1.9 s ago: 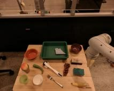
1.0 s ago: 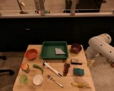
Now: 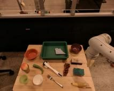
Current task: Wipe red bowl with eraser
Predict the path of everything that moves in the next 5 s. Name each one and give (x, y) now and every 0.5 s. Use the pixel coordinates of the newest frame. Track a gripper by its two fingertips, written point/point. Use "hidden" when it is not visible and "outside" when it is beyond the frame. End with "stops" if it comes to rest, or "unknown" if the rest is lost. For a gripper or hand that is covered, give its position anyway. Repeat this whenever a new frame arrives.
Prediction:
white and black eraser: (77, 61) (77, 61) (77, 61) (77, 61) (77, 61) (77, 61) (77, 61) (77, 61) (77, 60) (78, 59) (77, 56)
robot's right gripper: (89, 66)/(85, 53) (87, 64)/(85, 52) (84, 62)/(84, 52) (83, 64)/(82, 54) (82, 64)/(81, 55) (82, 65)/(81, 55) (80, 65)/(80, 56) (80, 64)/(80, 58) (81, 62)/(80, 60) (83, 60)/(83, 58) (83, 57)/(83, 55)

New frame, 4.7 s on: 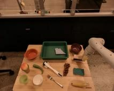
white and black eraser: (79, 58) (76, 55) (72, 52) (68, 51) (68, 51) (63, 51) (57, 51) (52, 51) (47, 52) (43, 52) (42, 52)
robot's right gripper: (83, 59)/(83, 57) (82, 56)/(82, 54) (77, 53)/(77, 51) (72, 51)/(71, 49) (72, 51)/(72, 49) (69, 51)/(69, 49) (61, 51)/(61, 49) (56, 51)/(55, 49) (50, 51)/(49, 49) (46, 52)/(46, 49) (46, 52)/(46, 49)

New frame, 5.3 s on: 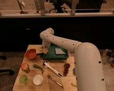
white and black eraser: (42, 52) (37, 51) (34, 52) (33, 53) (33, 54) (31, 53) (32, 53) (32, 53) (31, 52) (31, 52) (32, 52)
robot's right gripper: (45, 51)/(45, 49) (41, 50)/(41, 48) (37, 51)/(37, 48) (36, 53)/(35, 50) (36, 53)/(35, 51) (34, 51)/(34, 49) (34, 52)/(33, 50) (37, 51)/(37, 49) (35, 50)/(34, 49) (34, 51)/(33, 49) (37, 52)/(36, 50)

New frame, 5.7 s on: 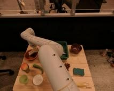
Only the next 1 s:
white and black eraser: (33, 52) (32, 52) (31, 53)
robot's right gripper: (36, 51)/(36, 49) (34, 51)/(33, 49) (34, 51)/(33, 49)

